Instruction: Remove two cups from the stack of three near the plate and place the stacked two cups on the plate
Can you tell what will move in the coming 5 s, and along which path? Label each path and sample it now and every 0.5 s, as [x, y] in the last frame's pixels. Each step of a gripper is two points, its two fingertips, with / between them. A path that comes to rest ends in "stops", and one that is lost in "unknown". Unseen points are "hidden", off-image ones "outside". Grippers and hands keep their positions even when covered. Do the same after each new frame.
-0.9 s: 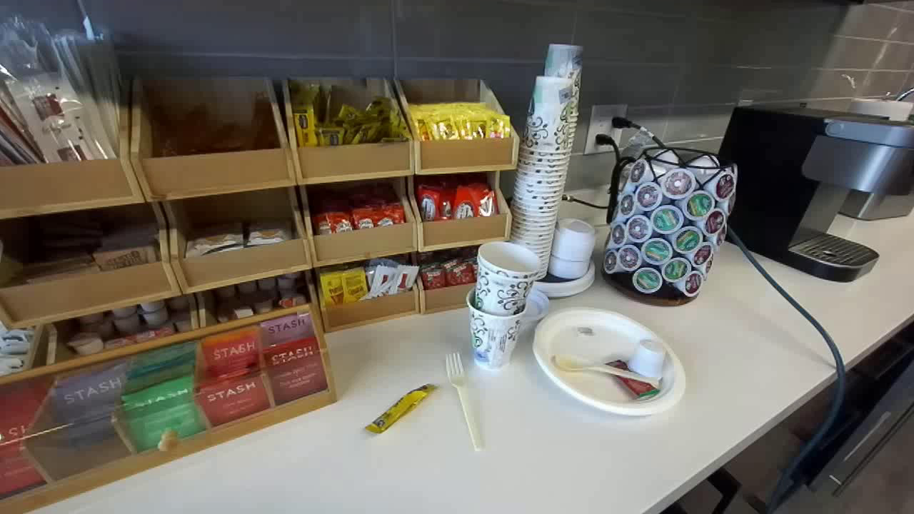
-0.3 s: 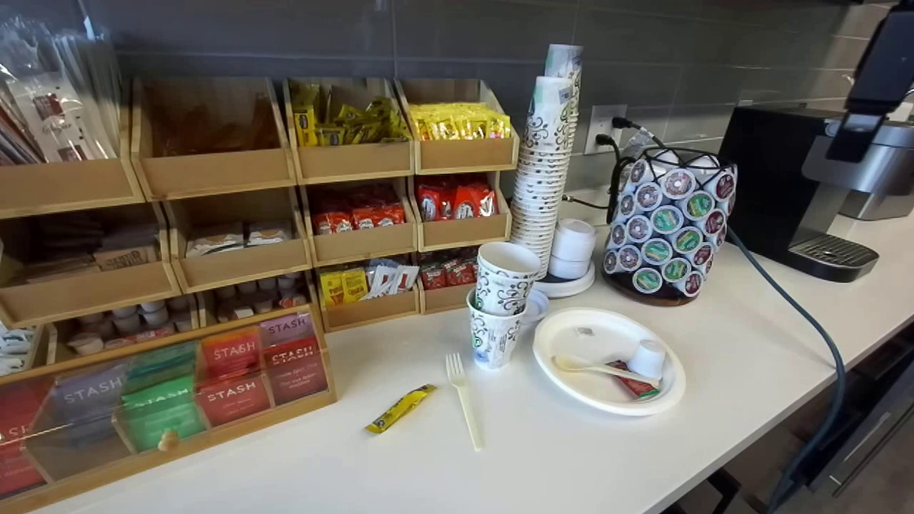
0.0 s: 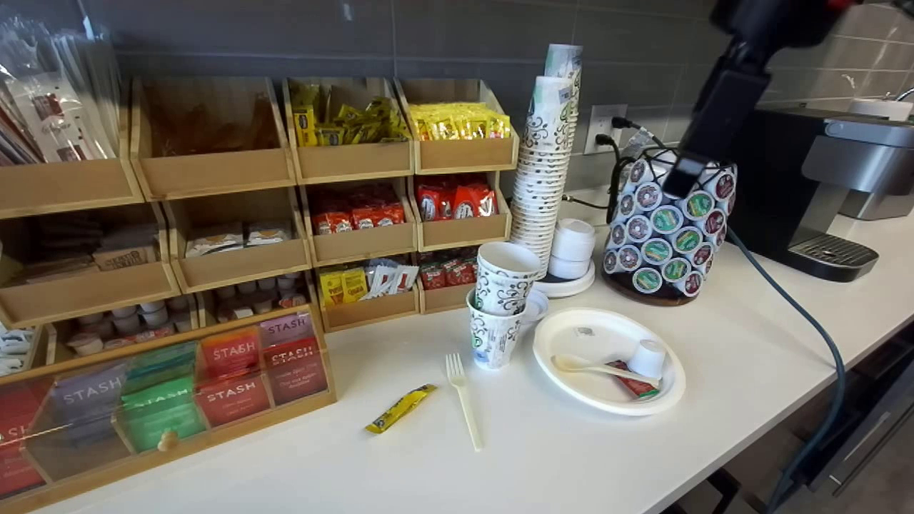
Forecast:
two stacked patterned paper cups: [504, 287] [504, 287] [504, 287] [502, 285] [504, 277] [529, 249] [586, 234] [626, 272] [616, 284] [606, 286] [602, 297]
gripper: [689, 153]/[677, 191] [574, 211]/[559, 262] [528, 242]/[516, 294] [503, 278]/[500, 305] [497, 285]/[497, 287] [526, 250]/[526, 252] [602, 228]/[602, 230] [624, 279]/[623, 282] [610, 278]/[609, 280] [595, 289]/[594, 291] [590, 302]/[589, 303]

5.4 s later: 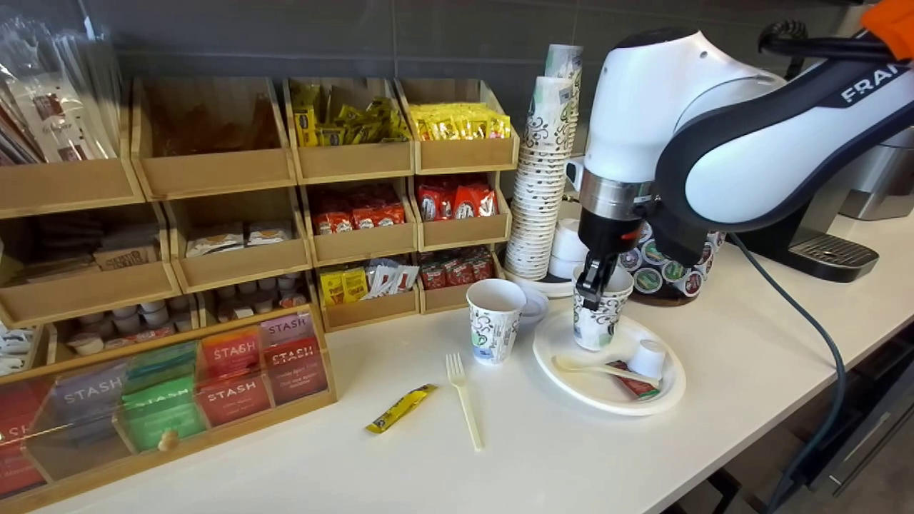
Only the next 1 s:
gripper: [591, 305]/[590, 306] [598, 295]/[587, 315] [622, 244]/[598, 272]

